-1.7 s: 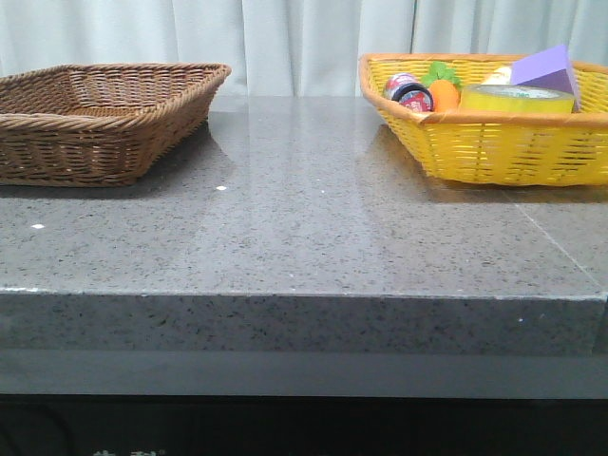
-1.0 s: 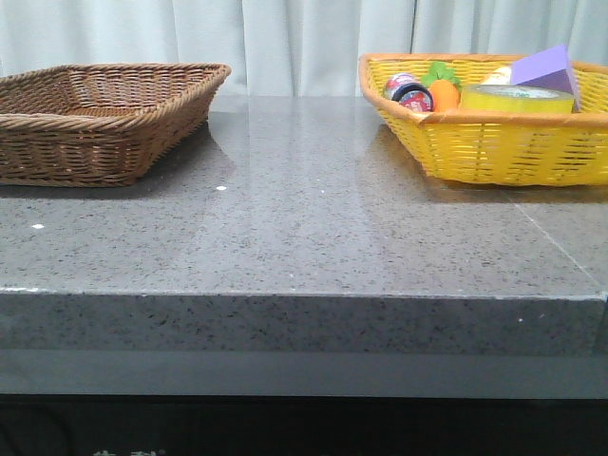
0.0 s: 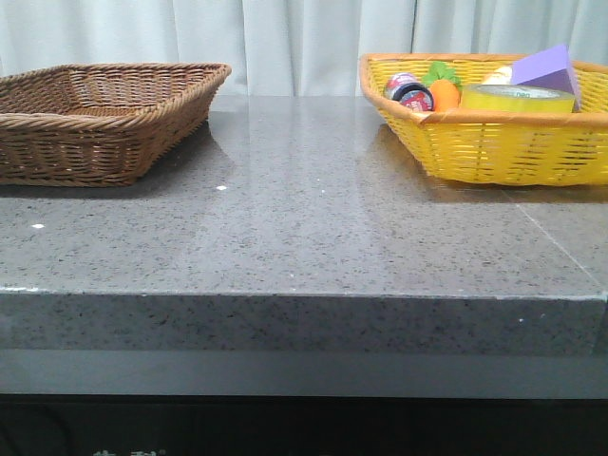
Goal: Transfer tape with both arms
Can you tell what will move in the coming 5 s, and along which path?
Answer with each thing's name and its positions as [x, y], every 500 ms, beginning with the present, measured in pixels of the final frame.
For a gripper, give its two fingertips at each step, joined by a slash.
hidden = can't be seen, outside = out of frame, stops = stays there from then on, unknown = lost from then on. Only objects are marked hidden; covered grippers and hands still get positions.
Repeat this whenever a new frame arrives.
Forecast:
yellow tape roll: [517, 110] [517, 110] [517, 110] [517, 110] [517, 110] [516, 109] [516, 104] [526, 63] [470, 8] [343, 51] [288, 179]
robot's right gripper: outside outside outside outside [544, 52]/[605, 76] [538, 90]/[584, 108] [551, 93]/[571, 101] [570, 32]/[591, 41] outside outside [329, 127]/[353, 131]

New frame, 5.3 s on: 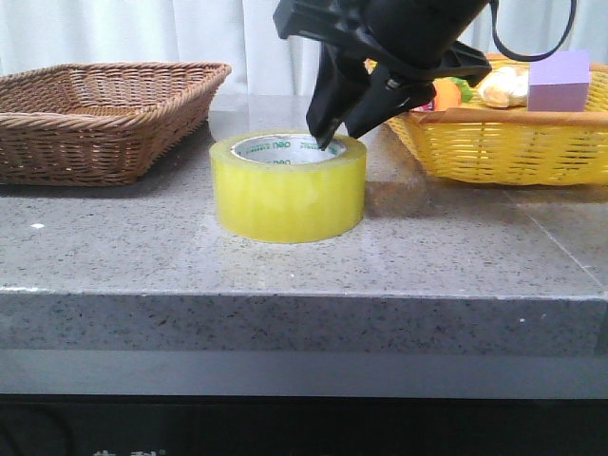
yellow tape roll: [288, 186] [288, 186] [288, 186] [288, 186] [288, 186] [288, 186] [288, 186] [288, 186] [288, 187] [284, 161] [221, 90]
robot's left gripper: outside outside outside outside outside outside [194, 67]/[249, 66] [221, 126]/[271, 133] [225, 160]/[270, 170] [237, 163]/[254, 167] [209, 9]/[228, 8]
robot's right gripper: [321, 122]/[353, 128] [329, 3]/[350, 11] outside outside stops

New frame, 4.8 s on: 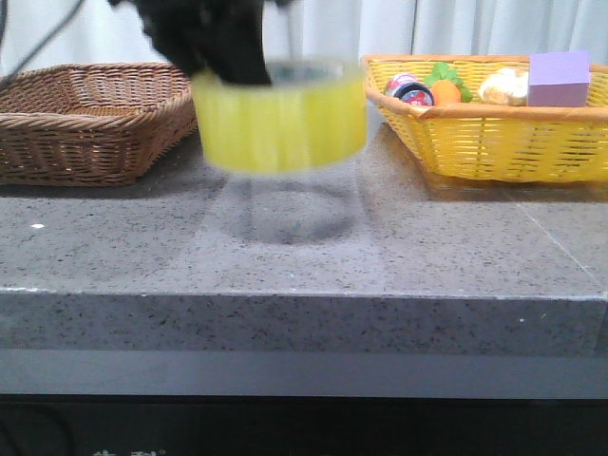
yellow tape roll: [280, 116] [135, 54] [58, 57] [67, 110] stops
robot's left gripper: [231, 103]/[249, 105] outside [11, 57]/[29, 57] [4, 77]/[51, 77] outside outside stops

